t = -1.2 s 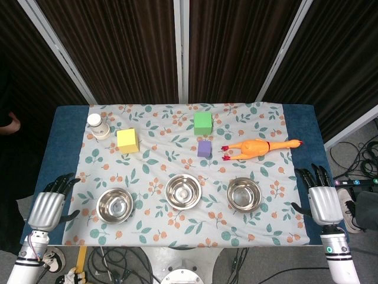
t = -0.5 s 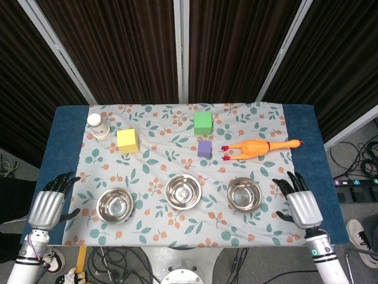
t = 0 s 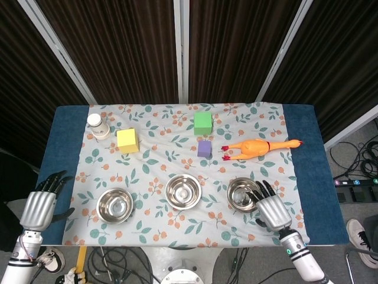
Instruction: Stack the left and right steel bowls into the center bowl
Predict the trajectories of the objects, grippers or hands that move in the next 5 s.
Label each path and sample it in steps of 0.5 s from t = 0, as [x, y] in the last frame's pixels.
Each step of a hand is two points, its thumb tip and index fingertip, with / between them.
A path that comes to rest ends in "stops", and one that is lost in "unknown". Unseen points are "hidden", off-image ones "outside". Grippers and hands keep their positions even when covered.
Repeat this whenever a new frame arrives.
steel bowl: [244, 195] [244, 195] [242, 192] [240, 189] [238, 184] [210, 182] [189, 184] [183, 190] stops
left robot hand: [74, 209]/[72, 177] [71, 209]/[69, 177] [70, 209]/[68, 177] [70, 209]/[67, 177] [70, 209]/[67, 177] [68, 209]/[64, 177] [66, 209]/[61, 177] [66, 209]/[61, 177] [74, 214]/[76, 183] [88, 228]/[99, 201] [99, 232]/[112, 212]
right robot hand: [256, 220]/[246, 192] [246, 213]/[239, 194] [242, 209]/[237, 195] [240, 205]/[237, 194] [239, 201]/[236, 191] [213, 199]/[210, 190] [192, 200]/[189, 191] [191, 202]/[182, 187] [206, 205]/[188, 177] [230, 188]/[218, 151] [242, 182]/[233, 144]

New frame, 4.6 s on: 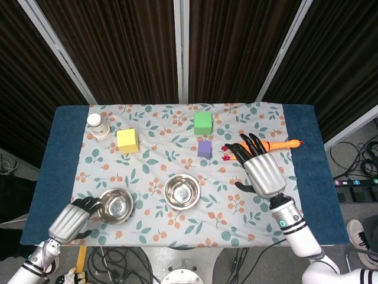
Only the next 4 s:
steel bowl: [115, 205] [115, 205] [115, 205] [115, 205] [122, 206] [132, 203] [154, 192] [181, 191] [183, 191]
left robot hand: [91, 231]/[103, 205] [101, 233]/[115, 214] [106, 228]/[119, 214] [112, 224]/[123, 212] [116, 223]/[127, 211] [124, 220]/[134, 208] [147, 209]/[156, 197] [172, 206]/[181, 193] [168, 201]/[178, 189]
right robot hand: [235, 183]/[225, 145] [243, 182]/[235, 143] [246, 181]/[239, 142] [250, 180]/[243, 142] [252, 180]/[247, 142] [255, 179]/[251, 140] [261, 173]/[260, 132] [272, 168]/[275, 126] [275, 167]/[279, 125]

